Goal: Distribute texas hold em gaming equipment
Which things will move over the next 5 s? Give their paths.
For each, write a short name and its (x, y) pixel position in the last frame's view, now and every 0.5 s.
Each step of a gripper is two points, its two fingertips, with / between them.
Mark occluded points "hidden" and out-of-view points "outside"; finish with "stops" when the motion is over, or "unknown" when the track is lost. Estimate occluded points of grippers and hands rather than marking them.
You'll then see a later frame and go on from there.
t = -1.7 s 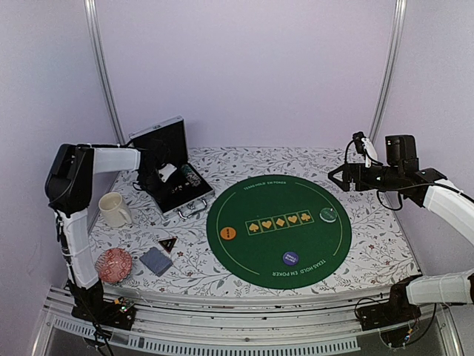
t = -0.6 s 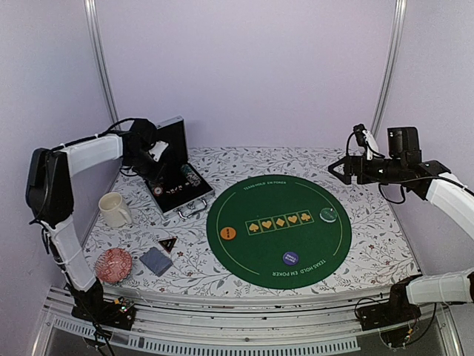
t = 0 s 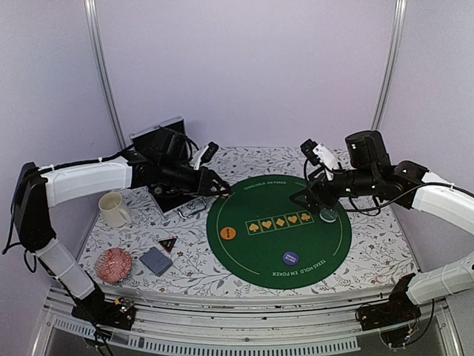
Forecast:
red and black poker chips: (224, 191) (247, 220) (261, 238) hidden hidden hidden hidden hidden hidden hidden hidden
robot's left gripper: (222, 190)/(228, 189) (255, 221)/(260, 217) (265, 245)/(270, 241) (266, 246)/(271, 241) (266, 247)/(271, 242) (266, 246)/(271, 240) (266, 245)/(271, 240) (266, 245)/(271, 240) (266, 245)/(271, 240) (266, 246)/(271, 241) (267, 262)/(272, 257)
robot's right gripper: (291, 198)/(309, 178) (266, 226)/(277, 199) (264, 243)/(275, 220) (263, 252)/(273, 234) (261, 249)/(270, 236) (262, 248)/(269, 238) (261, 248)/(269, 238) (261, 248)/(270, 238) (261, 248)/(271, 236) (263, 243)/(275, 228) (275, 248)/(286, 232)

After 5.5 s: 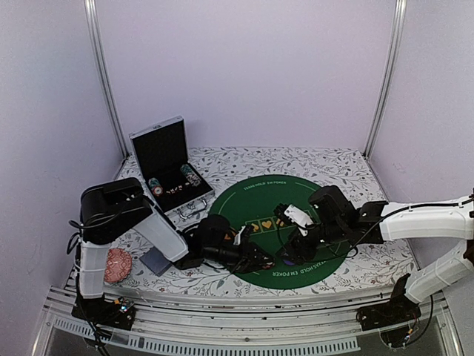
red and black poker chips: (268, 264) hidden hidden hidden hidden hidden hidden hidden (264, 255) stops
robot's left gripper: (267, 265)/(272, 260) (267, 263)/(272, 258) (266, 259)/(270, 255) (265, 258)/(270, 253) (265, 257)/(269, 252) (264, 256)/(271, 247) (262, 255)/(273, 241) (259, 254)/(272, 239) (256, 253)/(270, 240) (254, 251)/(265, 242) (255, 250)/(262, 246)
robot's right gripper: (277, 256)/(288, 240) (270, 259)/(281, 245) (259, 264)/(271, 250) (260, 263)/(271, 251) (262, 261)/(271, 252) (263, 259)/(269, 252) (261, 257)/(268, 249) (268, 260)/(275, 253) (273, 262)/(280, 254) (276, 258)/(283, 250) (280, 257)/(288, 251)

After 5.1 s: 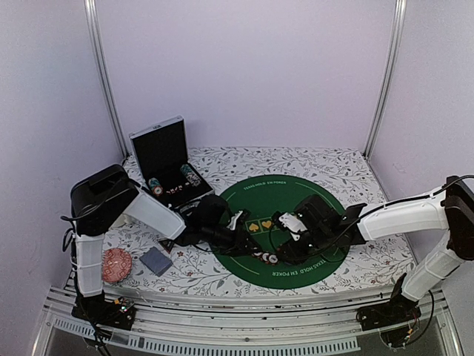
red and black poker chips: (267, 257) (269, 258) (272, 259) (276, 260) (279, 262) (279, 262) (279, 262) (277, 262) (274, 263) (271, 263) (269, 264)
robot's left gripper: (255, 250)/(260, 249) (252, 250)/(253, 250) (239, 235)/(239, 235) (231, 231)/(232, 231) (229, 230)/(230, 230) (254, 238)/(255, 238) (251, 252)/(252, 252) (248, 251)/(249, 251) (250, 254)/(251, 255) (260, 263)/(263, 270) (262, 265)/(267, 283)
robot's right gripper: (279, 257)/(287, 250) (273, 258)/(281, 252) (268, 261)/(276, 253) (268, 266)/(280, 253) (262, 251)/(277, 240) (288, 273)/(305, 268) (287, 272)/(297, 271) (273, 265)/(281, 264) (272, 257)/(282, 256) (282, 247)/(293, 247) (285, 248)/(297, 247)

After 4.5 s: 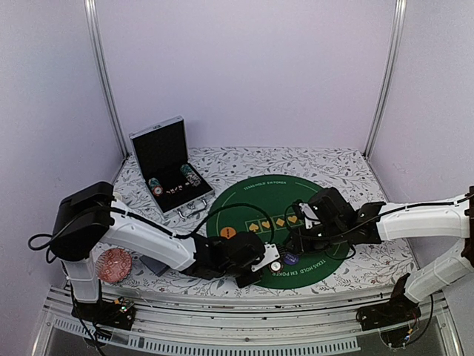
robot's left gripper: (260, 263)/(262, 268) (262, 265)/(267, 283) (233, 232)/(244, 245) (215, 230)/(229, 239) (216, 234)/(230, 243) (216, 236)/(229, 245) (216, 237)/(229, 246) (192, 204)/(209, 210) (183, 167)/(197, 170) (187, 177)/(199, 182) (189, 176)/(199, 181)
robot's right gripper: (282, 247)/(292, 246) (285, 248)/(296, 247) (280, 249)/(296, 246) (263, 263)/(285, 257) (265, 253)/(286, 248) (262, 256)/(278, 251) (256, 262)/(273, 255) (258, 232)/(285, 222) (277, 235)/(303, 224) (280, 237)/(306, 226) (278, 240)/(305, 230)

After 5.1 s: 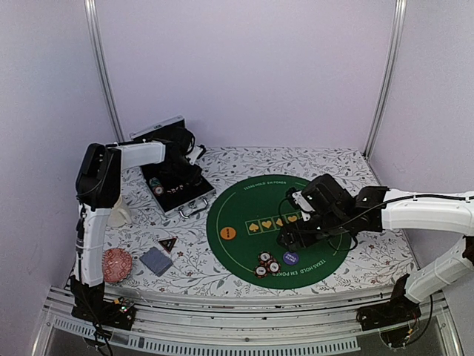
robot's left gripper: (189, 176)/(199, 182) (190, 179)/(202, 186) (191, 175)/(203, 182) (195, 175)/(203, 179) (198, 170)/(208, 174) (193, 168)/(203, 172) (192, 168)/(203, 172) (193, 171)/(204, 176) (197, 175)/(206, 180) (197, 176)/(202, 179) (194, 174)/(199, 177)
robot's right gripper: (278, 241)/(304, 230) (277, 244)/(303, 233) (277, 244)/(303, 234) (276, 246)/(302, 235) (277, 246)/(302, 235) (276, 248)/(302, 237) (276, 250)/(301, 239) (274, 252)/(300, 241) stops

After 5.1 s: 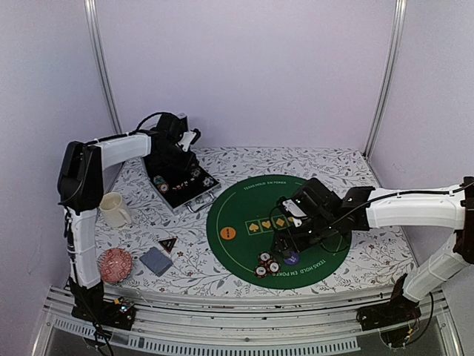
black and white poker chips: (196, 171) (210, 178) (224, 203) (230, 211) (228, 214) (227, 214) hidden hidden (223, 215) stops
robot's left gripper: (191, 164)/(196, 166) (206, 174)/(211, 174) (222, 206)/(226, 205) (234, 214)/(238, 211) (227, 216)/(232, 213) (228, 215)/(232, 212) (228, 215)/(232, 212) (227, 215)/(231, 211) (216, 208)/(232, 202) (208, 208)/(227, 204) (203, 211)/(219, 205)
robot's right gripper: (272, 249)/(298, 238) (276, 233)/(301, 220) (264, 227)/(287, 209) (238, 218)/(255, 193) (235, 215)/(249, 193) (226, 220)/(240, 199) (224, 220)/(234, 206) (226, 219)/(233, 211) (225, 213)/(231, 206) (223, 215)/(229, 207) (223, 219)/(229, 212)

